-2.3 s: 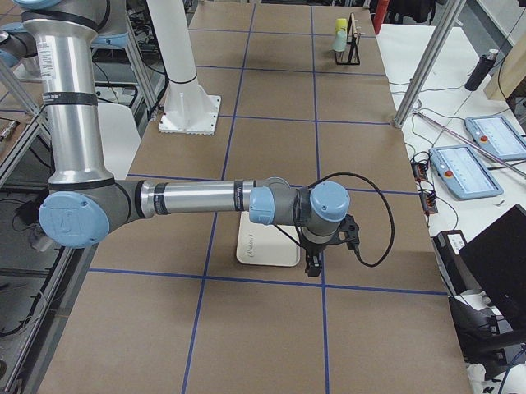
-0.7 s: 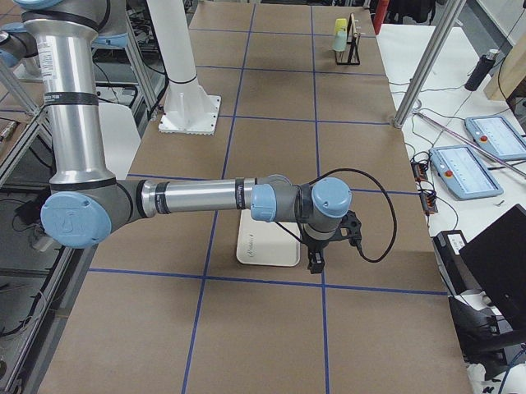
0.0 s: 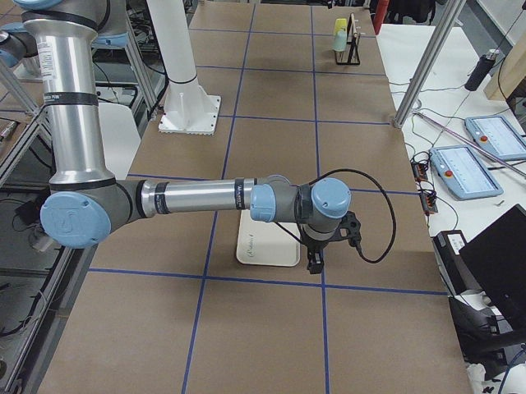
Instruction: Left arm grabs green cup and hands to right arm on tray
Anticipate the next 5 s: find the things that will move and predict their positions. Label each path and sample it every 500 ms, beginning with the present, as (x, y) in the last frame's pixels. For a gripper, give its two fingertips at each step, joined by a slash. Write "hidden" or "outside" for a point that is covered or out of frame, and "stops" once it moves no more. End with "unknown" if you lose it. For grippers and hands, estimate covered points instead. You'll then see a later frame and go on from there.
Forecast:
pale green cup: (339, 41) (339, 41) (339, 41) (339, 41) (339, 41) (340, 41) (340, 42) (340, 42) (341, 33) (341, 24) (343, 20)
robot's left gripper: (330, 6)/(331, 12) (331, 19)/(334, 27) (335, 27)/(338, 36) (339, 33)/(343, 41) (341, 34)/(345, 43) (341, 36)/(345, 45) (341, 38)/(344, 46) (342, 38)/(344, 44) (341, 30)/(344, 37) (342, 16)/(344, 22) (343, 1)/(347, 7)
robot's right gripper: (306, 239)/(311, 268) (305, 240)/(310, 268) (306, 239)/(310, 268) (305, 240)/(310, 268) (306, 239)/(310, 268) (305, 239)/(310, 267) (305, 239)/(310, 267) (305, 239)/(310, 267) (305, 238)/(310, 267) (306, 237)/(312, 266) (319, 225)/(326, 252)

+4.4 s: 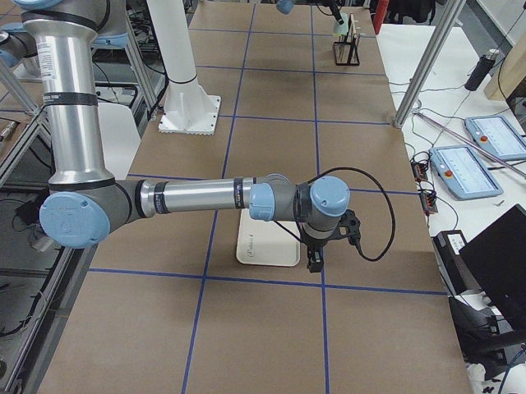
pale green cup: (341, 25) (343, 21) (344, 16) (338, 29) (327, 42) (314, 54) (305, 58) (299, 55) (293, 53) stops
robot's left gripper: (342, 20)/(344, 26) (343, 2)/(346, 7) (343, 8)/(349, 11) (335, 30)/(343, 29) (319, 51)/(329, 50) (309, 59)/(319, 57) (301, 60)/(312, 56) (289, 57)/(300, 54) (284, 52)/(297, 48) stops
robot's right gripper: (306, 238)/(311, 266) (315, 229)/(322, 257) (336, 204)/(341, 229) (343, 165)/(340, 190) (332, 131)/(330, 156) (319, 102)/(318, 127) (296, 71)/(295, 94) (291, 57)/(290, 78) (288, 53)/(287, 73) (283, 51)/(281, 71) (284, 47)/(282, 67)

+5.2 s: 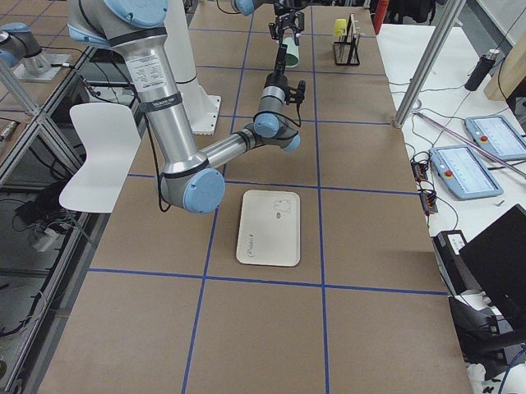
pale green cup: (290, 52) (289, 54) (287, 57) (286, 59) (285, 59) (284, 60) (284, 60) (284, 60) (284, 60) (284, 59) (290, 64)
robot's left gripper: (285, 53)/(298, 48) (284, 53)/(298, 49) (284, 56)/(298, 52) (280, 59)/(294, 56) (280, 59)/(293, 56) (279, 61)/(293, 58) (279, 62)/(293, 58) (279, 61)/(293, 57) (279, 61)/(292, 57) (279, 61)/(292, 57) (276, 59)/(294, 53)

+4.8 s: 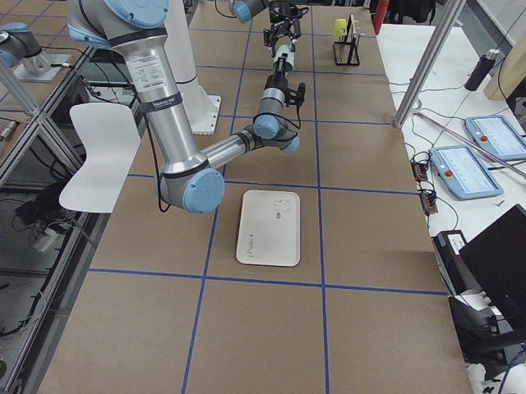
pale green cup: (284, 59) (301, 72) (318, 86) (334, 111) (350, 149) (341, 171) (329, 192) (312, 198) (294, 199) (283, 209) (279, 211)
robot's left gripper: (277, 60)/(293, 55) (276, 59)/(295, 53) (277, 59)/(296, 53) (282, 59)/(298, 53) (299, 52)/(310, 48) (314, 34)/(320, 35) (321, 27)/(322, 34) (323, 17)/(322, 27) (323, 4)/(321, 14) stops
robot's right gripper: (285, 55)/(285, 56) (286, 58)/(286, 58) (314, 78)/(314, 79) (340, 108)/(340, 109) (352, 138)/(352, 139) (345, 181)/(345, 182) (331, 195)/(331, 196) (305, 188)/(305, 189) (286, 193)/(286, 194) (278, 203)/(278, 204) (275, 205)/(275, 206)

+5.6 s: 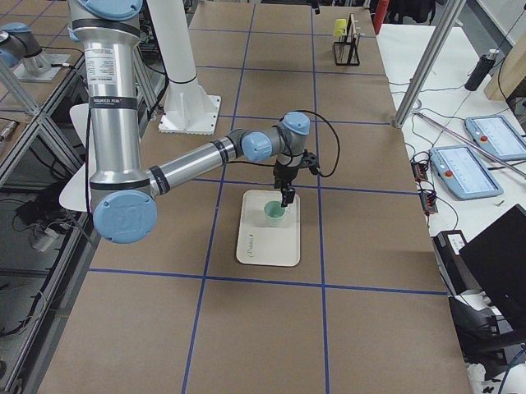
robot's left gripper: (321, 6)/(319, 17) (319, 5)/(316, 16) outside/(307, 10) outside/(303, 0) outside stops
robot's right gripper: (277, 192)/(283, 207) (292, 183)/(302, 203) (302, 185)/(310, 209) (303, 193)/(309, 218) (301, 200)/(305, 226) (292, 213)/(295, 240) (294, 226)/(295, 255) (295, 242)/(296, 272) stops

